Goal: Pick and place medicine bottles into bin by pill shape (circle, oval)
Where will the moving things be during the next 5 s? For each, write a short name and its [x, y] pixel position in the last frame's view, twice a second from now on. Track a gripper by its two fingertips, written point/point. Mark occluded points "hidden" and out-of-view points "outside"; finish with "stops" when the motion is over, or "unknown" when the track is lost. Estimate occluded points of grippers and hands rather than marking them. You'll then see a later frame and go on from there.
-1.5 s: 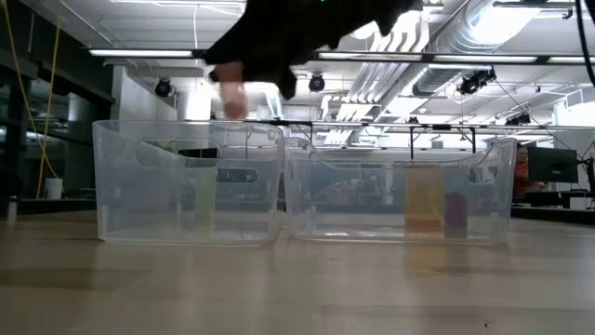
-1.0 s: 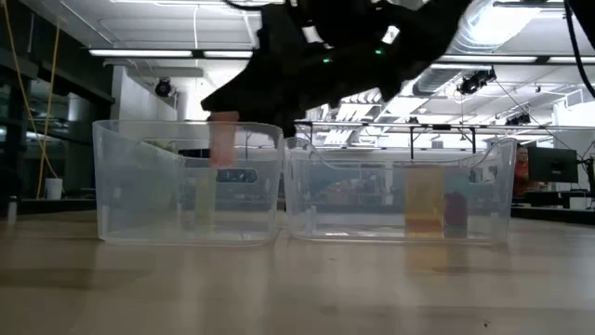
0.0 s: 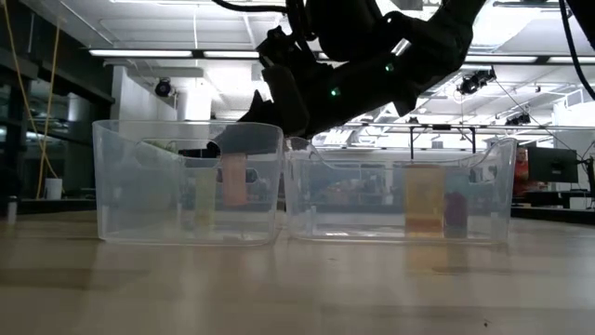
pink bottle: [234, 180] [237, 192] [239, 204] [242, 217] stops
robot's right gripper: [209, 153]/[215, 154] [211, 156]/[218, 158] [210, 156]/[220, 159] [227, 37]/[235, 53] outside outside outside outside outside outside outside

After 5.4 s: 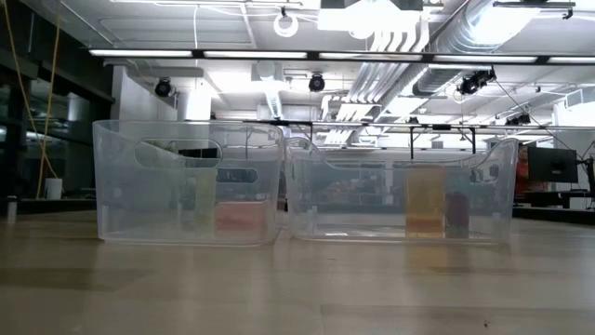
robot's left gripper: outside outside outside outside outside outside outside outside [226, 21]/[221, 12] [199, 121]/[189, 116] [200, 150]/[190, 150]

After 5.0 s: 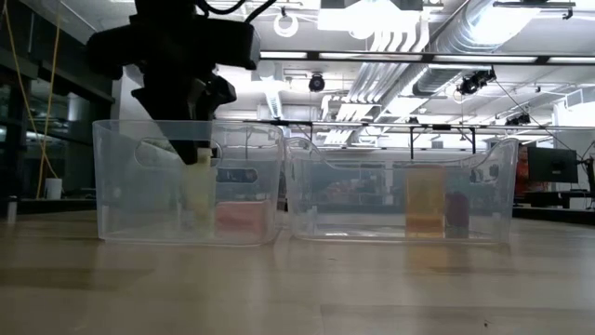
pale yellow bottle: [198, 181] [203, 189] [204, 194] stops
robot's left gripper: [200, 149]/[190, 149] [203, 149]/[191, 150] [205, 149]/[190, 150] [203, 70]/[189, 52] outside outside stops

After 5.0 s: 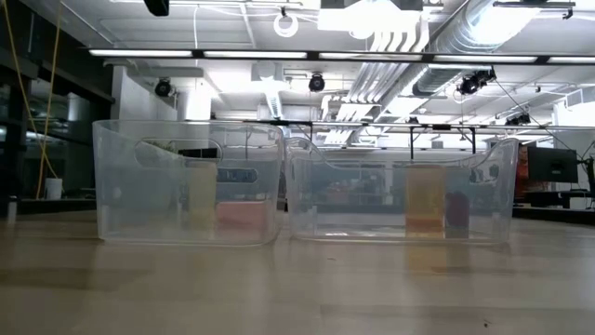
amber bottle: hidden hidden hidden hidden hidden hidden hidden [262, 37] [253, 58] [250, 61] [247, 62]
robot's left gripper: outside outside outside outside outside outside outside outside [168, 15]/[167, 14] [229, 50]/[229, 50] [229, 50]/[229, 50]
robot's right gripper: outside outside outside outside outside outside outside [258, 34]/[257, 44] [260, 56]/[260, 63] [253, 55]/[254, 63] [249, 53]/[250, 61]

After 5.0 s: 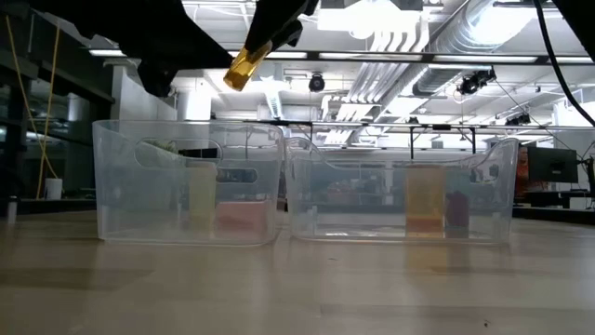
amber bottle: [247, 62] [245, 56] [247, 54] [242, 100] [230, 176] [228, 193] [229, 196] stops
robot's left gripper: [229, 50]/[229, 50] [229, 52]/[229, 52] [215, 58]/[215, 58] outside outside outside outside outside outside outside outside
robot's right gripper: [249, 53]/[250, 61] [235, 42]/[237, 52] [230, 37]/[232, 48] [213, 103]/[217, 111] [206, 162]/[210, 165] [207, 169]/[211, 171] [207, 162]/[214, 166] [205, 53]/[210, 72] [341, 70]/[337, 88] outside/[381, 9] outside

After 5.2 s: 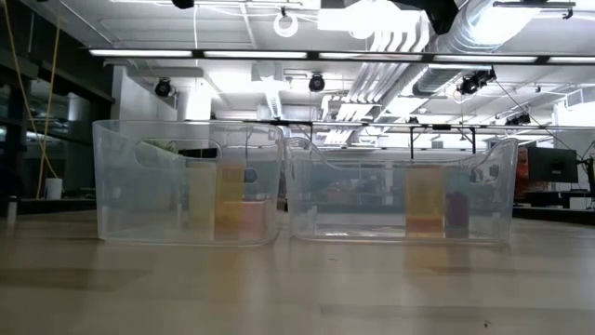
robot's left gripper: outside outside outside outside outside outside outside outside outside outside [169, 120]/[147, 113]
robot's right gripper: outside outside outside outside/[381, 5] outside/[388, 23] outside/[390, 28] outside/[391, 30] [393, 4]/[392, 33] [393, 5]/[393, 34] [394, 8]/[394, 36] [394, 11]/[395, 40]

